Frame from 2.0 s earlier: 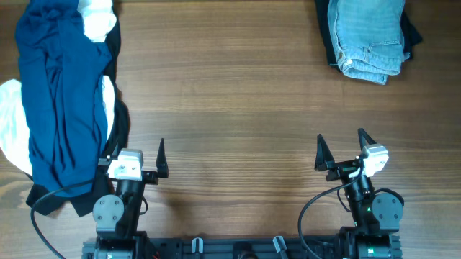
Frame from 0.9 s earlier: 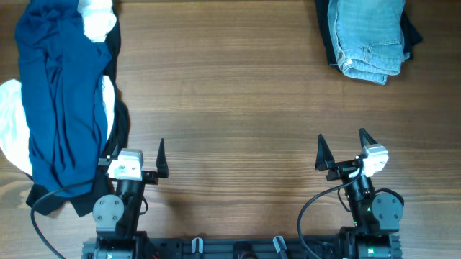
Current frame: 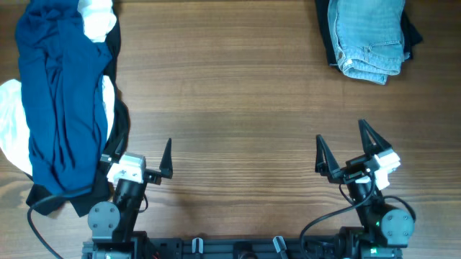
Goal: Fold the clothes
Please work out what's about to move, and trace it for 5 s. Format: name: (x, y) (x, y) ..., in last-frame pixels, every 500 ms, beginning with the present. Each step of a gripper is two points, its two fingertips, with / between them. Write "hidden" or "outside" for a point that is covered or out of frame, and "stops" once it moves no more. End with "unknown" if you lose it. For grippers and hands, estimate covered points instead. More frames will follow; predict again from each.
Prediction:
blue shirt: (62, 97) (62, 97) (62, 97) (62, 97) (62, 97) (62, 97) (62, 97) (62, 97) (62, 94) (62, 81) (63, 82)
black garment: (90, 126) (90, 126) (90, 126) (90, 126) (90, 126) (90, 126) (90, 126) (90, 126) (91, 123) (96, 112) (99, 109)
robot's left gripper: (127, 129)/(168, 138) (128, 115)/(167, 124) (145, 104)/(178, 105) (94, 114)/(126, 101) (74, 134)/(97, 119) (83, 141)/(98, 130) (85, 144)/(99, 135) (91, 147)/(102, 140) (95, 145)/(96, 145) (64, 109)/(66, 107) (60, 112)/(69, 106)
robot's right gripper: (319, 136)/(357, 120) (302, 103)/(334, 83) (297, 84)/(324, 81) (294, 87)/(320, 85) stops

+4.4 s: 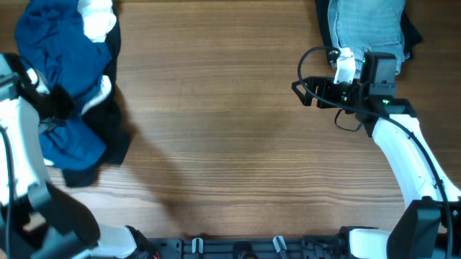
blue shirt: (62, 81) (63, 82) (63, 82) (63, 83) (63, 83) (63, 80) (74, 72) (136, 48) (220, 31) (276, 68) (241, 56)
robot's left gripper: (71, 114)/(71, 114) (62, 107)/(64, 106) (89, 141)/(104, 128) (108, 141)/(124, 131) (96, 141)/(111, 131) (95, 131)/(97, 129) (61, 91)/(61, 91) outside outside outside outside
robot's right gripper: (294, 86)/(320, 85) (294, 86)/(320, 85) (294, 86)/(320, 84) (294, 79)/(321, 80) (295, 78)/(321, 79) (295, 78)/(321, 79) (295, 78)/(321, 79) (294, 72)/(319, 73) (326, 64)/(350, 66) (329, 78)/(355, 65) (313, 95)/(330, 68)

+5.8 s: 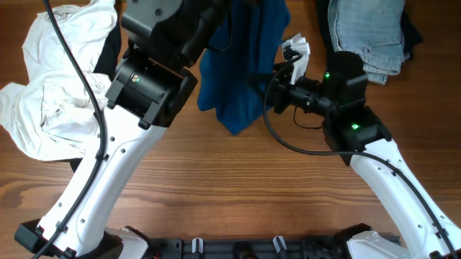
blue shirt: (241, 58) (242, 65) (244, 72) (245, 79) (256, 79) (249, 81) (238, 101) (246, 115) (247, 109) (249, 103) (249, 101)
robot's left gripper: outside outside outside outside outside outside (56, 28)/(56, 28) outside outside outside outside/(224, 7)
robot's right gripper: (247, 77)/(253, 72) (335, 34)/(335, 34) (400, 30)/(401, 29) (389, 39)/(389, 39) (365, 31)/(366, 31) (377, 30)/(377, 30) (443, 125)/(443, 125) (417, 51)/(418, 51) (343, 5)/(344, 5) (318, 12)/(318, 12) (317, 17)/(317, 17)

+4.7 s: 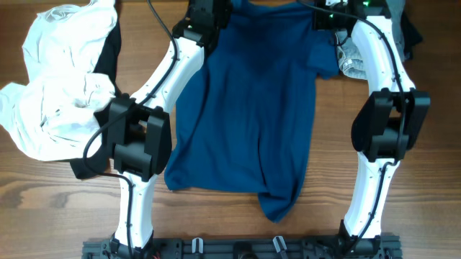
blue shirt: (250, 101) (249, 101) (248, 101) (248, 101) (248, 101) (245, 100) (239, 96) (236, 94) (233, 94) (230, 95) (229, 95)
robot's left gripper: outside (170, 7)/(202, 17) (151, 19)/(176, 22) (160, 32)/(181, 35) (176, 32)/(188, 34) (176, 36)/(176, 36) outside outside (119, 11)/(119, 11) (94, 12)/(118, 15) (89, 14)/(129, 12)
robot's right gripper: (315, 16)/(316, 16) (318, 18)/(318, 18) (318, 20)/(318, 20) (318, 21)/(318, 21) (318, 21)/(318, 21) (321, 23)/(322, 23) (322, 24)/(322, 24) (321, 19)/(322, 19) (310, 8)/(310, 8) outside (308, 13)/(343, 17)

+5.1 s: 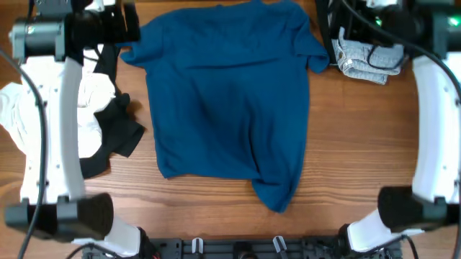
robot's left gripper: (95, 27)/(138, 25) (118, 91)/(160, 85) (135, 139)/(173, 128) (147, 178)/(180, 163) (157, 176)/(184, 162) (174, 162)/(174, 162) (173, 134)/(174, 134) (168, 132)/(168, 132) stops
robot's right gripper: (320, 23)/(355, 28) (308, 89)/(345, 96) (295, 156)/(322, 167) (294, 183)/(307, 189) (295, 182)/(302, 186) (298, 183)/(298, 183) (296, 177)/(296, 177) (296, 178)/(296, 178) (283, 187)/(301, 193) (281, 198)/(289, 200) (279, 208)/(296, 213)

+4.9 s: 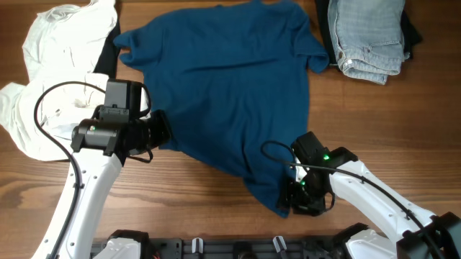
blue shirt: (229, 91) (229, 91) (229, 91) (229, 90) (228, 89) (224, 98) (223, 100) (225, 94) stops
robot's left gripper: (167, 132)/(167, 132) (167, 132)/(167, 132) (166, 133)/(166, 133) (165, 133)/(166, 133) (163, 131)/(163, 131) (153, 160)/(153, 160) (162, 127)/(162, 127) (166, 111)/(178, 107) (167, 73)/(183, 68) (152, 122)/(170, 118) (159, 124)/(168, 123)
robot's right gripper: (278, 208)/(294, 212) (275, 206)/(291, 211) (279, 209)/(292, 213) (282, 211)/(282, 211) (313, 156)/(314, 156) (337, 162)/(337, 162) (321, 123)/(322, 123) (319, 118)/(319, 118) stops

